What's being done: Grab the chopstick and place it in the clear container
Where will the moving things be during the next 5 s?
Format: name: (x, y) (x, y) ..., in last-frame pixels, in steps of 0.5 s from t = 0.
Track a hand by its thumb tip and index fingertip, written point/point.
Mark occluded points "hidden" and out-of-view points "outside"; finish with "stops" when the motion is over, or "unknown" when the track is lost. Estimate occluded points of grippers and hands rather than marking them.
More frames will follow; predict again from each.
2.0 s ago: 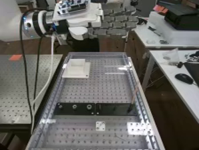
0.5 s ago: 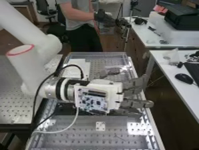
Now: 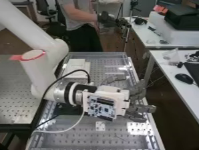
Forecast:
wooden chopstick: (135, 94) (135, 94) (135, 94) (135, 94) (135, 94) (135, 94) (135, 94) (135, 94) (133, 94) (134, 95) (137, 88)
five-fingered robot hand: (126, 77)/(143, 80) (131, 80)/(145, 82) (132, 83)/(145, 85) (133, 82)/(144, 84) (134, 82)/(144, 83) (135, 82)/(144, 83) (135, 83)/(144, 83) (136, 84)/(144, 84) (135, 86)/(138, 85) (135, 85)/(138, 85) (137, 79)/(141, 80)
human hand, gloved on the left: (116, 20)/(120, 23) (117, 20)/(121, 23) (117, 20)/(121, 23) (117, 20)/(120, 23) (117, 20)/(120, 23) (116, 20)/(119, 23) (116, 21)/(119, 23) (116, 21)/(119, 23) (116, 21)/(118, 22) (117, 19)/(118, 21) (118, 14)/(119, 16)

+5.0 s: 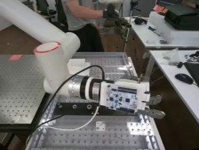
wooden chopstick: (137, 88) hidden hidden hidden hidden (110, 47) (111, 47) (111, 46) (111, 47) (110, 49) (111, 54)
five-fingered robot hand: (137, 79)/(141, 80) (139, 64)/(145, 61) (131, 42)/(137, 44) (117, 35)/(122, 36) (113, 37)/(118, 37) (110, 38)/(115, 38) (109, 39)/(114, 39) (110, 40)/(114, 39) (110, 40)/(114, 40) (110, 44)/(113, 44) (111, 48)/(117, 49)
human hand, gloved on the left: (118, 14)/(119, 16) (117, 8)/(119, 11) (112, 3)/(113, 5) (107, 3)/(109, 5) (107, 4)/(109, 6) (107, 6)/(109, 7) (107, 6)/(109, 8) (107, 6)/(109, 8) (107, 7)/(109, 8) (108, 8)/(110, 9) (109, 9)/(112, 10)

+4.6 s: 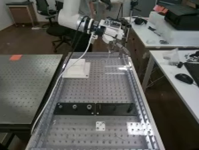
wooden chopstick: (110, 50) (111, 55) (113, 59) (114, 64) (114, 68) stops
five-fingered robot hand: (109, 45)/(113, 45) (112, 48)/(118, 50) (115, 52)/(122, 55) (117, 55)/(127, 58) (120, 46)/(135, 49) (121, 28)/(136, 29) (113, 10)/(128, 12) (106, 2)/(121, 5) outside outside outside
human hand, gloved on the left: (108, 8)/(110, 9) (109, 9)/(112, 10) (111, 9)/(114, 11) (113, 8)/(116, 10) (112, 4)/(117, 7) outside outside outside outside outside outside
human hand, bare on the right: outside outside outside outside outside outside (103, 28)/(105, 32) (117, 27)/(120, 31) (143, 20)/(148, 21) (168, 13)/(177, 10) (173, 12)/(182, 9)

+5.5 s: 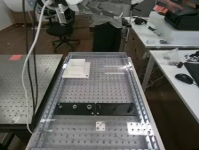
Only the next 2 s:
human hand, bare on the right: (174, 12)/(183, 9) (174, 12)/(183, 9) (175, 10)/(184, 7) (176, 8)/(185, 5) (177, 7)/(186, 4)

